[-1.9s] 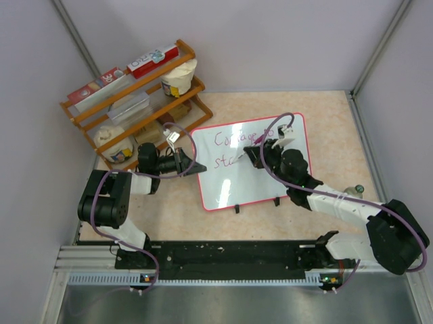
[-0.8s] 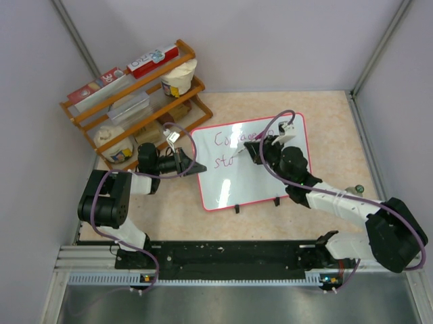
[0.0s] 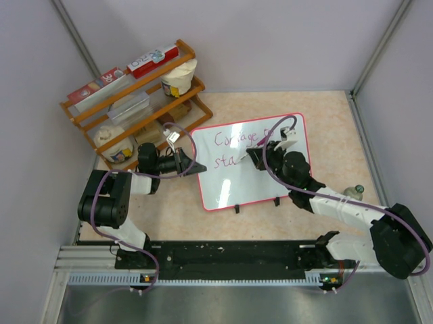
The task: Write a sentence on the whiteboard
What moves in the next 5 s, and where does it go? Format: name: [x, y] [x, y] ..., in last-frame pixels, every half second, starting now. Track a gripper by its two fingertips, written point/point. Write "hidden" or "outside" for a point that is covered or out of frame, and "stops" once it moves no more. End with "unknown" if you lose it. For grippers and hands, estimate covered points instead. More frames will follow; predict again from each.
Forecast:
white marker with magenta cap: [252, 149] [253, 147] [253, 145] [254, 145] [255, 148] [255, 148] [256, 144] [256, 143] [258, 148] stops
robot's right gripper: [250, 148]/[250, 148] [251, 147]/[251, 147] [251, 143]/[252, 143] [252, 143]/[252, 143] [253, 147]/[253, 147] [253, 148]/[253, 148] [254, 141]/[254, 141] [255, 141]/[256, 141] [257, 146]/[257, 146] [258, 147]/[259, 147] [262, 144]/[263, 144]

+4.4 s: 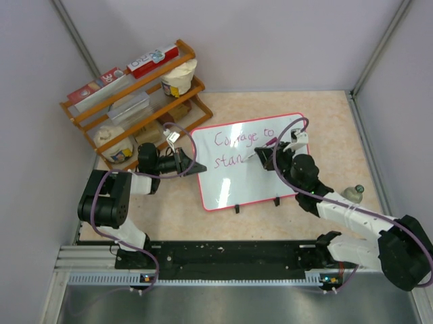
white marker with magenta cap: [260, 150] [261, 147] [262, 145] [262, 144] [260, 145] [260, 146] [261, 149] [263, 149] [264, 145] [264, 141] [263, 137]
robot's right gripper: [258, 148]/[258, 148] [262, 144]/[263, 144] [261, 143]/[262, 143] [261, 141]/[262, 142] [258, 143]/[259, 143] [258, 145]/[259, 145] [259, 147]/[260, 147] [261, 146]/[262, 146] [262, 144]/[262, 144] [262, 133]/[263, 133] [262, 133]/[263, 133]

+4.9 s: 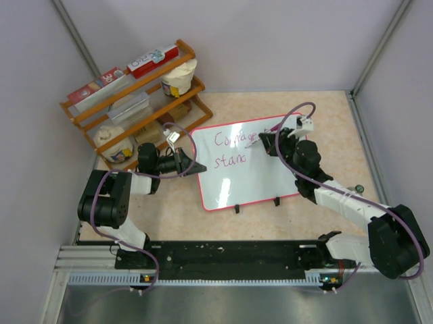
white marker with magenta cap: [263, 136] [263, 140] [264, 144] [264, 147] [266, 148] [274, 145] [280, 143] stops
robot's right gripper: [262, 133]/[263, 134] [262, 137]/[262, 138] [263, 143]/[263, 143] [263, 145]/[263, 145] [265, 145]/[265, 145] [273, 141]/[274, 141] [280, 140]/[281, 140] stops

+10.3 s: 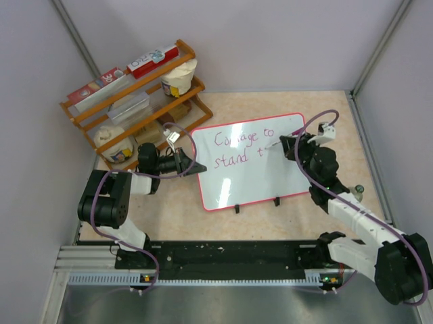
robot's right gripper: [283, 136]/[284, 136] [284, 137]/[285, 137] [282, 138]/[282, 138] [281, 142]/[281, 142] [283, 141]/[283, 141] [284, 137]/[284, 137] [284, 138]/[284, 138] [284, 142]/[284, 142] [286, 141]/[286, 141] [290, 130]/[291, 130] [289, 131]/[289, 132]

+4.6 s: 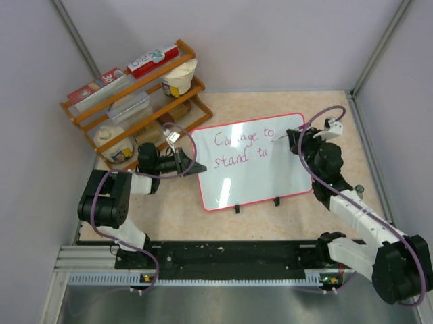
white marker with magenta cap: [290, 132] [289, 138] [289, 143] [290, 143] [292, 137] [293, 135] [292, 138] [292, 141] [292, 144] [296, 144] [300, 143]
robot's right gripper: [290, 130]/[291, 130] [289, 132]/[289, 133] [288, 140]/[288, 140] [289, 143]/[289, 143] [293, 133]/[293, 133] [292, 131]/[293, 131] [292, 131]/[292, 132] [291, 139]/[291, 139] [291, 142]/[291, 142] [295, 142]/[295, 142] [296, 142]/[297, 142]

